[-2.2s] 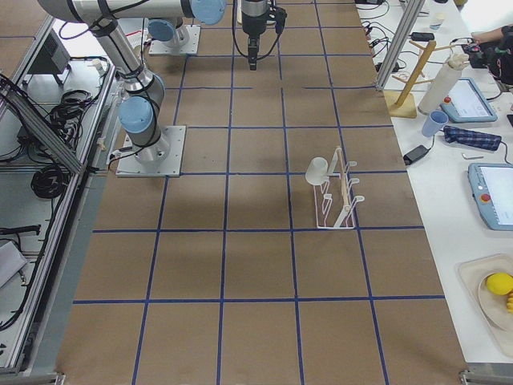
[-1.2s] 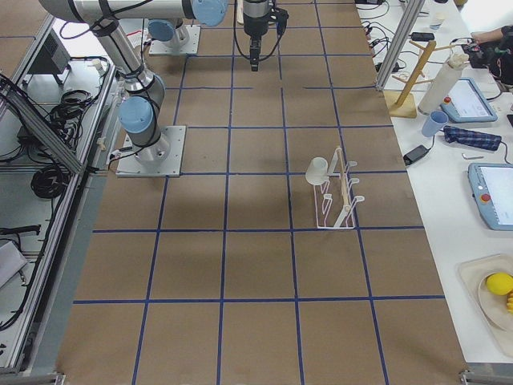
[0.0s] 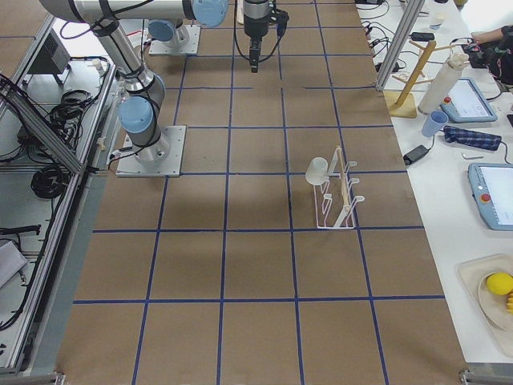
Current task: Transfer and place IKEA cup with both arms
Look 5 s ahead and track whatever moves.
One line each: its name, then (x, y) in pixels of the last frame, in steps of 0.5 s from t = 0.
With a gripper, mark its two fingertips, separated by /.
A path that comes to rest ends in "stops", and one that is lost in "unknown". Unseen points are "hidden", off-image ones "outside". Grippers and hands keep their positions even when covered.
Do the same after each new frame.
robot's right gripper: (257, 56)/(255, 72) (257, 57)/(254, 73) (266, 67)/(264, 83) (284, 97)/(284, 114) (296, 123)/(300, 141) (307, 139)/(313, 157) (313, 150)/(319, 168) (315, 154)/(321, 172) (314, 157)/(320, 175) stops

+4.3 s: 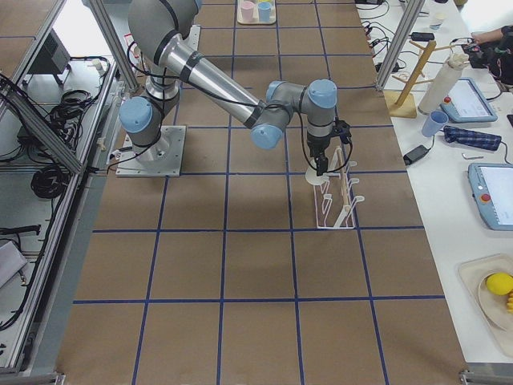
white cup: (317, 171) (317, 170) (318, 170) (319, 167) (321, 164) (320, 156) (314, 136) (311, 125) hidden hidden hidden
robot's right gripper: (314, 158)/(320, 176) (314, 161)/(319, 175) (315, 161)/(319, 174) (319, 158)/(324, 171) (319, 153)/(324, 166) (316, 147)/(321, 160) (313, 135)/(318, 148) (304, 100)/(310, 114) (300, 50)/(305, 67) (303, 5)/(302, 25) outside/(297, 11)

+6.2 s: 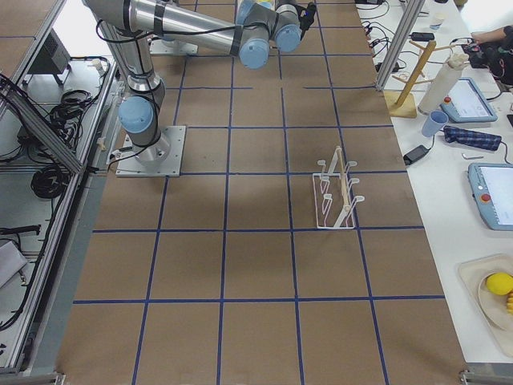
robot's right gripper: outside/(282, 0) outside outside/(282, 3) outside/(288, 8) (305, 8)/(295, 32) (292, 30)/(284, 55) (276, 54)/(272, 74) (269, 58)/(265, 74) (264, 61)/(260, 76) stops

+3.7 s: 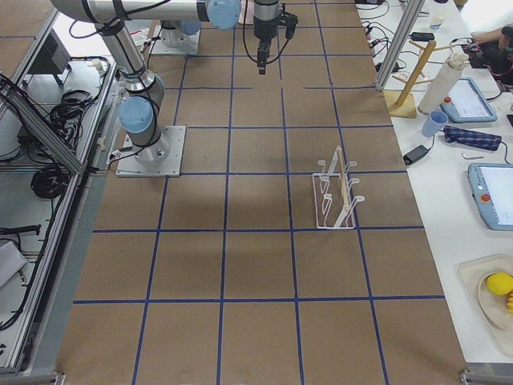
robot's left gripper: outside outside outside outside (246, 1)/(246, 1) (247, 2)/(246, 2) outside/(244, 1) outside outside outside outside

